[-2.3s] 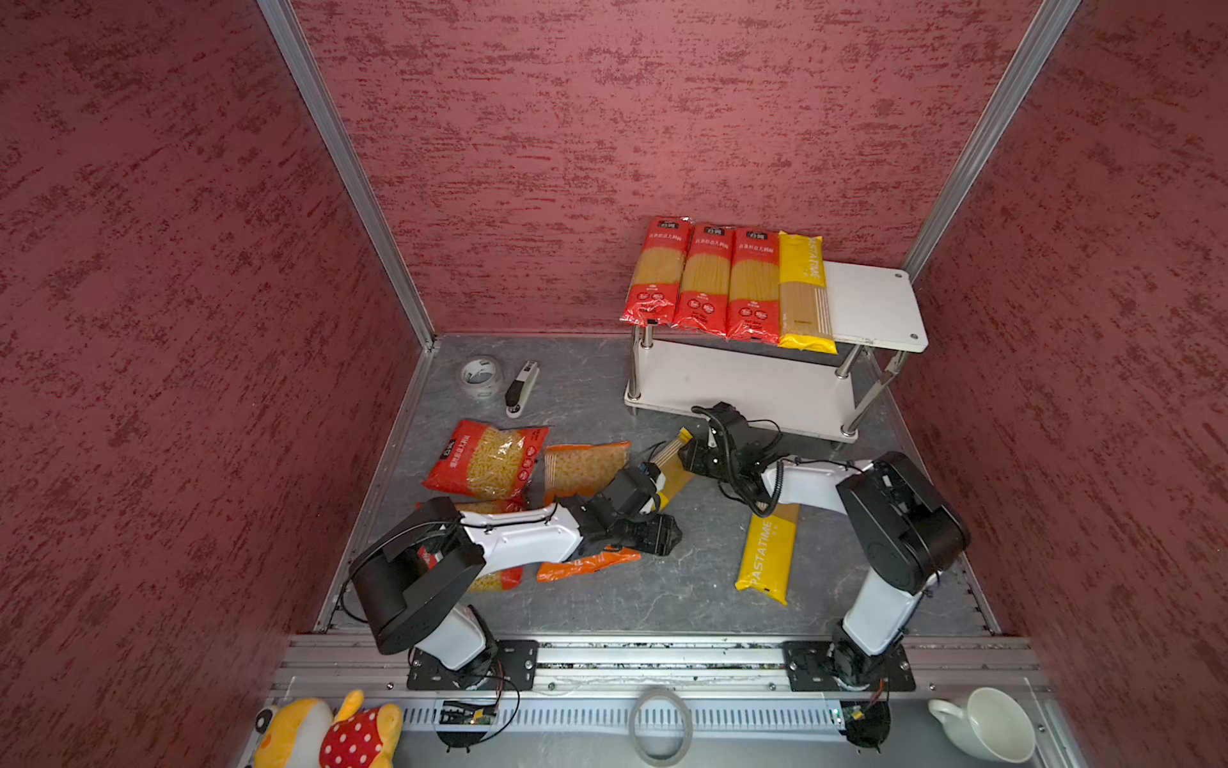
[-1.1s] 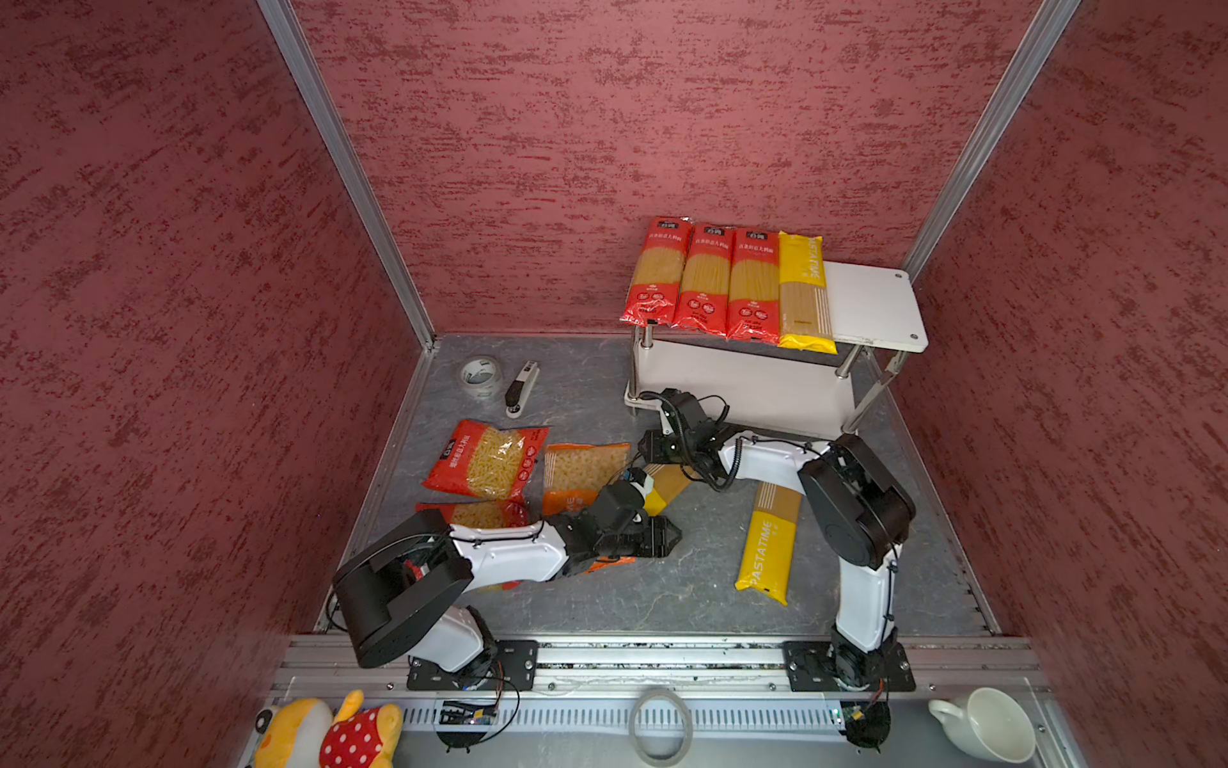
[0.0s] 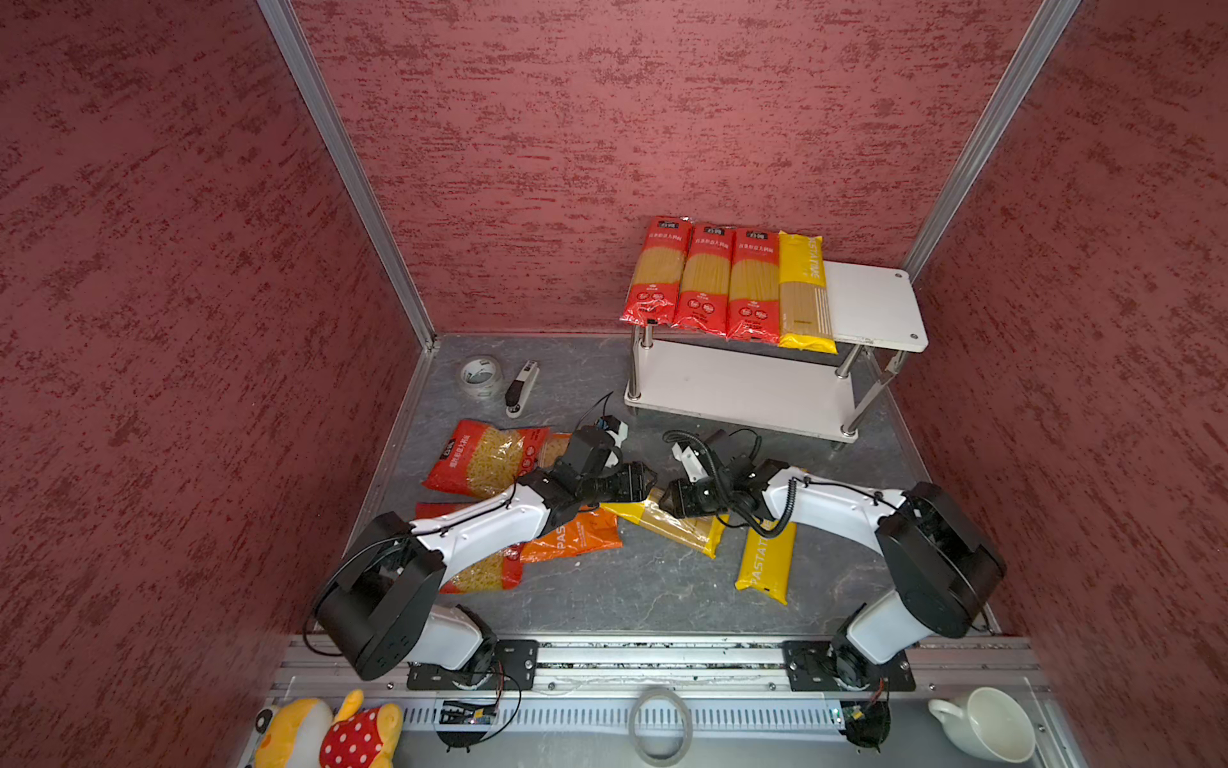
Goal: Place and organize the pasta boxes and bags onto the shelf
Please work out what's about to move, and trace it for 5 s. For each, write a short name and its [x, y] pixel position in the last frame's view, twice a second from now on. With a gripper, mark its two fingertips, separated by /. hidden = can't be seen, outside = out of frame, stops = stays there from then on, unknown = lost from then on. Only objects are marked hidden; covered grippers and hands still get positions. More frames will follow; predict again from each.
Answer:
yellow spaghetti bag: [649, 515] [651, 507] [652, 507] [654, 509] [654, 502] [637, 488] [600, 459] [586, 385] [604, 364] [610, 363] [609, 347]
robot's left gripper: [630, 480]/[656, 479] [638, 542]/[666, 537] [647, 518]/[669, 508] [645, 514]/[664, 507] [648, 509]/[654, 506] [645, 496]/[649, 494] [597, 465]/[601, 463] [586, 387]/[590, 387] [610, 374]/[614, 374] [616, 372]/[619, 372] [610, 367]/[620, 366]
robot's right gripper: [661, 504]/[679, 503] [665, 483]/[681, 482] [661, 497]/[673, 497] [661, 510]/[669, 514] [659, 505]/[666, 510] [659, 485]/[669, 490] [662, 474]/[673, 481] [658, 461]/[662, 466] [652, 426]/[648, 427] [647, 415]/[645, 414] [647, 408]/[645, 407]

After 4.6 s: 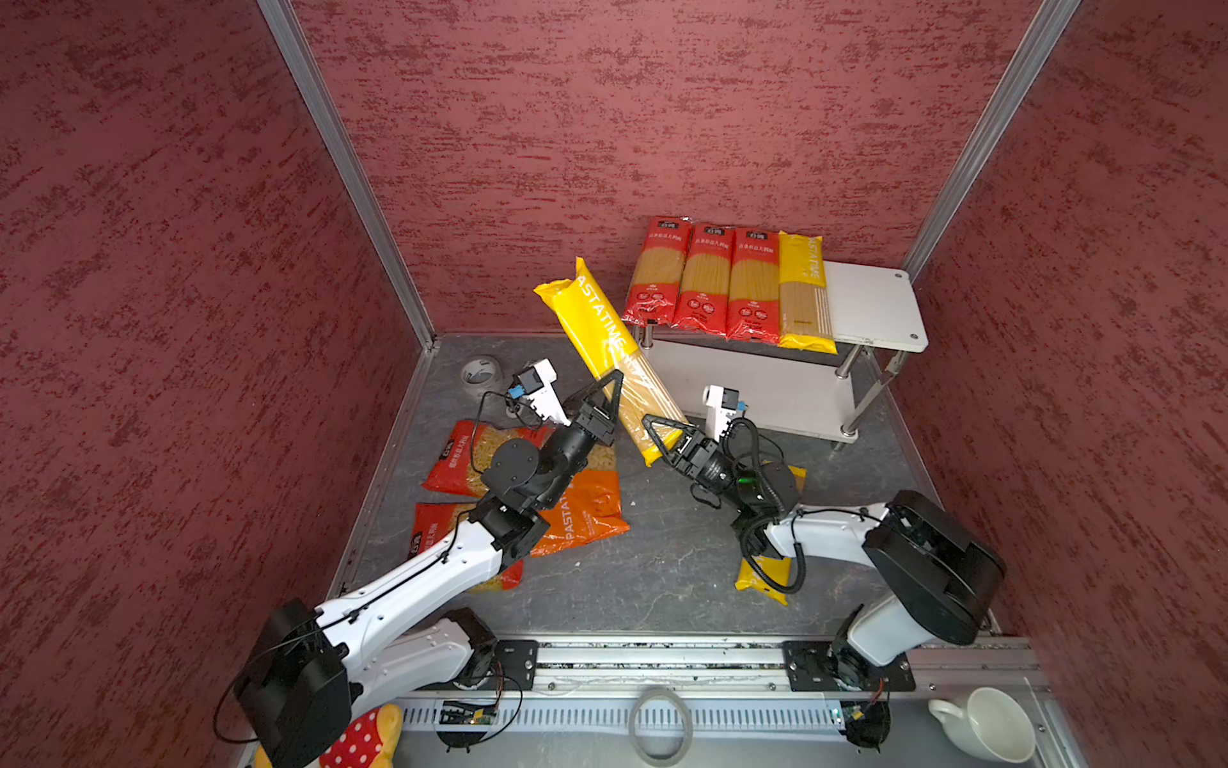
yellow spaghetti bag: [610, 363] [609, 343] [675, 284] [739, 291] [803, 298] [854, 303] stops
robot's left gripper: [616, 372]/[620, 372] [608, 362]/[621, 362] [613, 360]/[628, 365] [638, 390]/[656, 392] [642, 399]/[659, 400] [645, 402]/[663, 403] [646, 404]/[664, 404] [647, 406]/[665, 406] [657, 414]/[676, 415] [669, 428]/[690, 430] [699, 468]/[723, 472]
robot's right gripper: [647, 415]/[645, 414] [647, 402]/[645, 401] [704, 339]/[704, 339] [853, 300]/[853, 306] [873, 316]/[872, 324] [849, 329]/[848, 337] [846, 326]/[845, 333] [837, 315]/[835, 336] [804, 340]/[804, 362] [763, 383]/[768, 401] [744, 460]/[762, 480]

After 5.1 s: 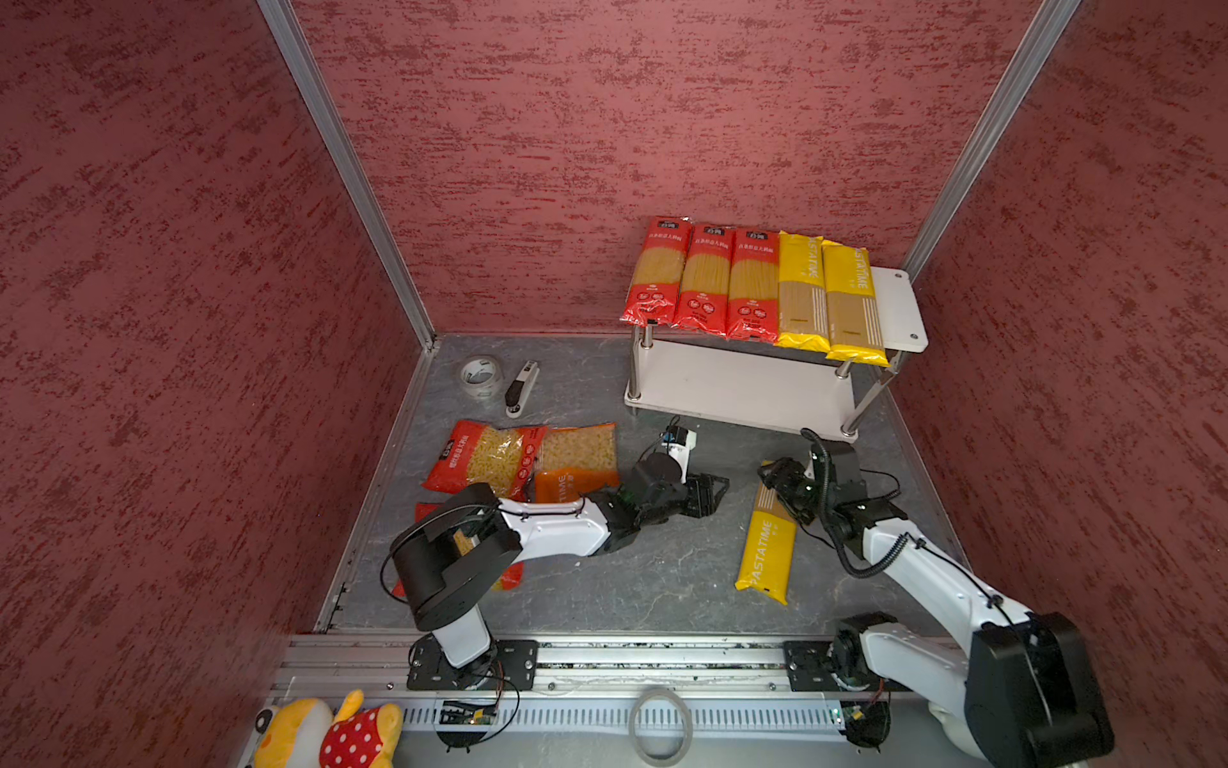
yellow spaghetti bag: [771, 532] [771, 532] [707, 521] [687, 519] [681, 515] [699, 490] [704, 484] [703, 484] [702, 481] [702, 480] [707, 489]
robot's left gripper: [704, 480]/[728, 484] [715, 493]/[739, 496] [689, 506]/[713, 505] [661, 476]/[686, 475] [635, 453]/[658, 448] [655, 477]/[678, 474] [677, 468]/[702, 470] [653, 444]/[677, 445] [696, 486]/[720, 489] [686, 432]/[710, 437] [676, 453]/[700, 458]
robot's right gripper: [758, 471]/[776, 492] [776, 499]/[797, 521] [696, 476]/[716, 491] [690, 476]/[713, 487] [661, 561]/[688, 563] [706, 513]/[734, 518] [717, 497]/[745, 507] [713, 509]/[735, 526] [728, 486]/[749, 505] [739, 489]/[757, 510] [719, 493]/[735, 516]

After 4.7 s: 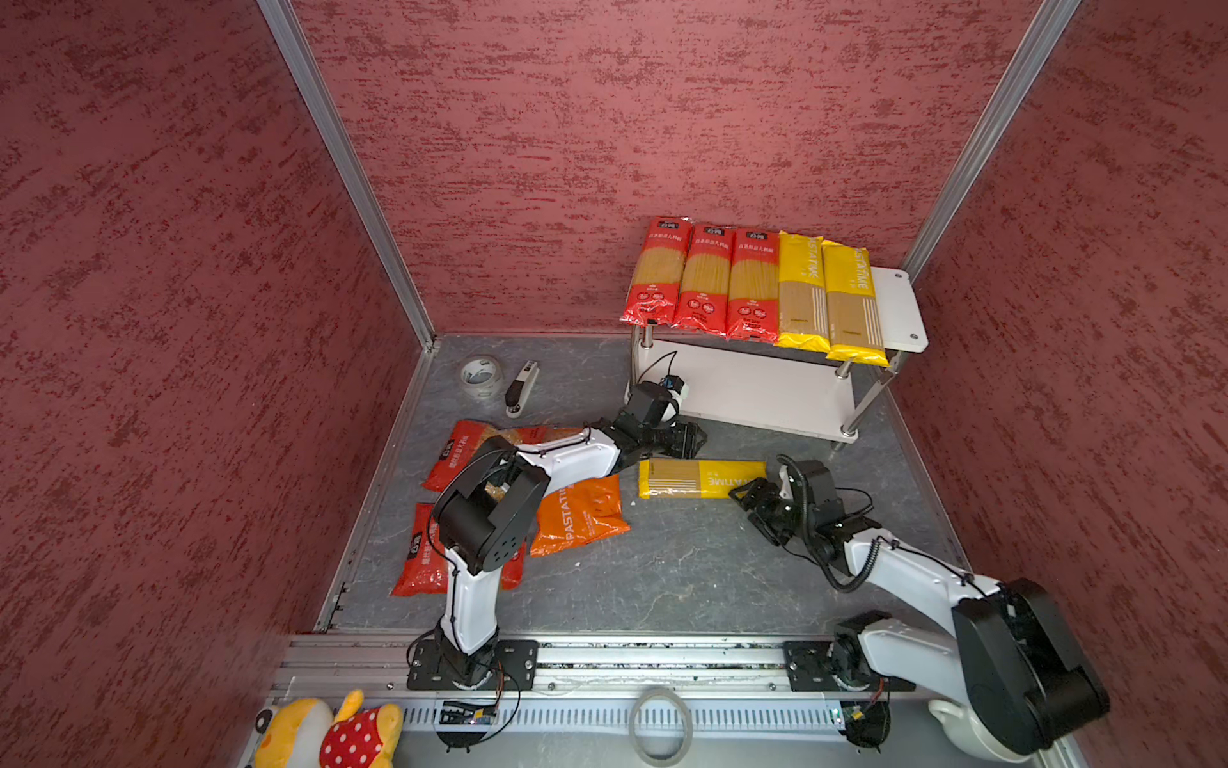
yellow spaghetti bag: [702, 480] [710, 494] [721, 513] [720, 515] [712, 518] [704, 502] [697, 475] [689, 457] [680, 459] [650, 439] [616, 403]
robot's left gripper: [681, 433]/[706, 438] [680, 466]/[704, 471] [697, 509]/[721, 513] [705, 501]/[722, 501] [701, 504]/[714, 502] [673, 484]/[692, 483] [665, 474]/[682, 478] [687, 470]/[695, 476] [688, 466]/[691, 469] [660, 462]/[663, 464] [626, 400]/[630, 401]
robot's right gripper: [729, 494]/[747, 516] [718, 491]/[734, 514] [730, 494]/[748, 518] [730, 494]/[742, 505] [724, 493]/[726, 495] [711, 488]/[713, 489] [703, 454]/[704, 454] [694, 441]/[695, 440] [689, 433]/[692, 432] [695, 429]/[706, 425] [683, 455]/[688, 450]

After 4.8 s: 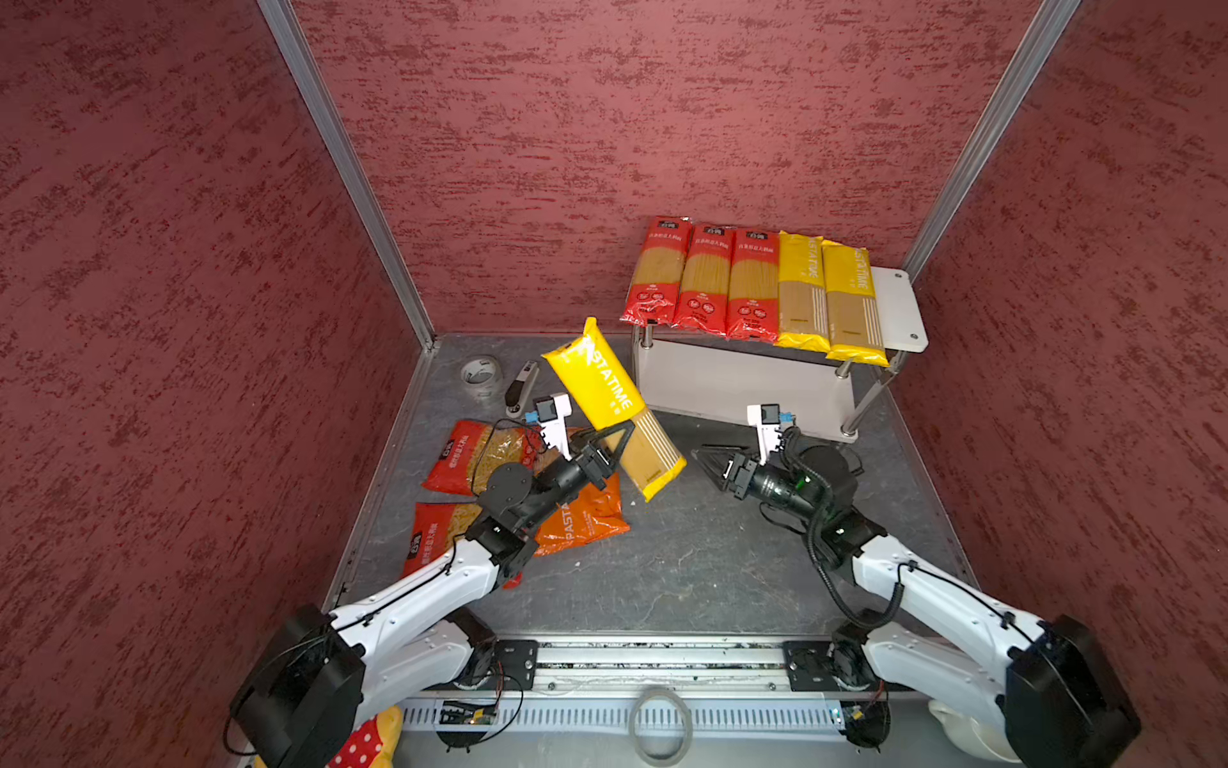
yellow spaghetti bag: [614, 409] [618, 393] [622, 377] [626, 361] [712, 284] [826, 250] [917, 276] [911, 293] [906, 307] stops
robot's left gripper: [628, 421]/[632, 423] [641, 385]/[646, 387] [647, 380]/[650, 382] [640, 372]/[649, 377] [647, 374]/[658, 385] [679, 426]/[703, 437] [683, 437]/[708, 449] [683, 437]/[708, 449] [689, 443]/[714, 456] [691, 448]/[717, 462] [707, 444]/[734, 462]
robot's right gripper: [690, 451]/[699, 448] [676, 443]/[677, 438] [679, 419]/[676, 415] [678, 406]/[676, 404] [719, 346]/[717, 345] [885, 291]/[884, 295] [935, 317]/[933, 325] [910, 326]/[909, 334] [910, 333]/[907, 341] [897, 327]/[890, 350] [860, 340]/[858, 362]

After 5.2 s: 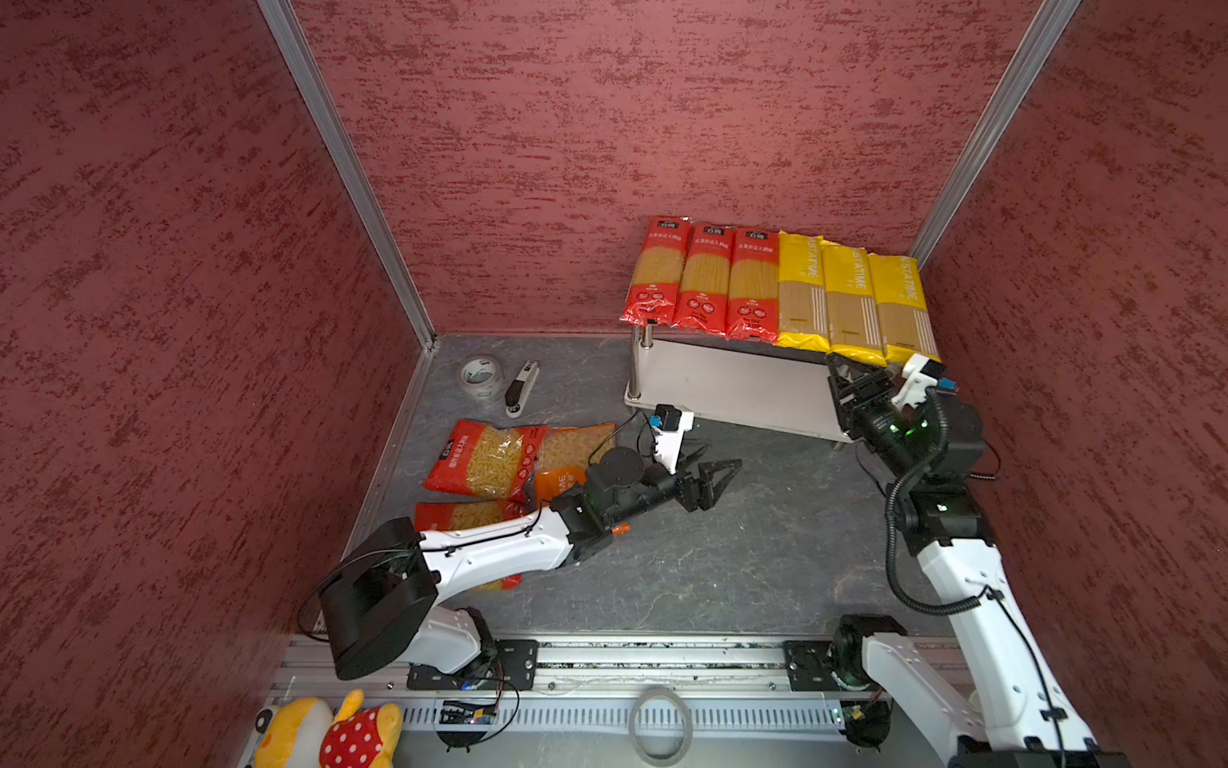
orange pasta bag: [576, 490] [576, 490] [576, 490] [576, 490] [576, 490] [576, 490] [574, 490] [626, 496] [649, 497] [652, 496] [660, 492]
robot's left gripper: [712, 444]/[739, 463] [706, 444]/[737, 461] [673, 464]/[706, 474] [626, 471]/[660, 473] [549, 477]/[580, 467] [546, 489]/[576, 477] [546, 490]/[577, 478] [552, 492]/[582, 481] [599, 512]/[627, 506] [624, 500]/[642, 497] [641, 496]/[649, 496]
robot's right gripper: [829, 356]/[830, 375] [744, 392]/[752, 408] [689, 444]/[702, 457] [668, 466]/[681, 480] [633, 475]/[647, 488] [602, 486]/[615, 497] [603, 493]/[605, 494] [655, 500]/[657, 502] [688, 497]/[701, 507] [670, 493]/[681, 501] [675, 494]/[679, 497]

